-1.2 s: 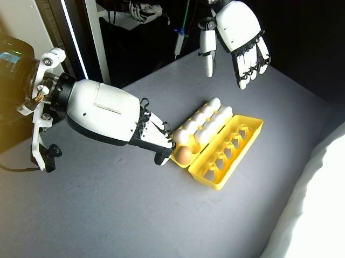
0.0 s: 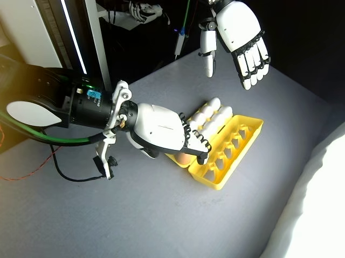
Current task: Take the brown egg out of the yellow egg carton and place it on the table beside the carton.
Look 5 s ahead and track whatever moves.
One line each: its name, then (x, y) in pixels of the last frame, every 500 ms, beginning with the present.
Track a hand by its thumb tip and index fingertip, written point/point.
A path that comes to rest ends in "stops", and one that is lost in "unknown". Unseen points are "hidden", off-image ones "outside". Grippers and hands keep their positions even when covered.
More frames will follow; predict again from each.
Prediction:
left robot hand: (164, 149)/(204, 149) (172, 151)/(208, 150) (174, 152)/(208, 151) (175, 152)/(204, 152) (176, 153)/(199, 153) (176, 153)/(197, 154) (179, 153)/(198, 156) (177, 159)/(197, 164) (169, 170)/(188, 176) (162, 176)/(181, 181) (159, 178)/(181, 183)

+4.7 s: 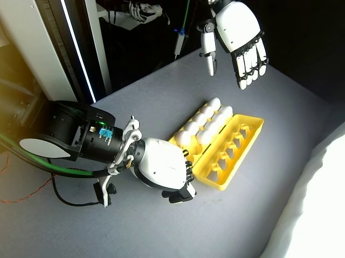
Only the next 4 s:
left robot hand: (160, 178)/(178, 183) (159, 178)/(182, 184) (159, 178)/(187, 184) (158, 177)/(193, 183) (156, 174)/(194, 181) (151, 170)/(187, 175) (146, 165)/(181, 170) (143, 165)/(177, 170) (143, 164)/(177, 168)

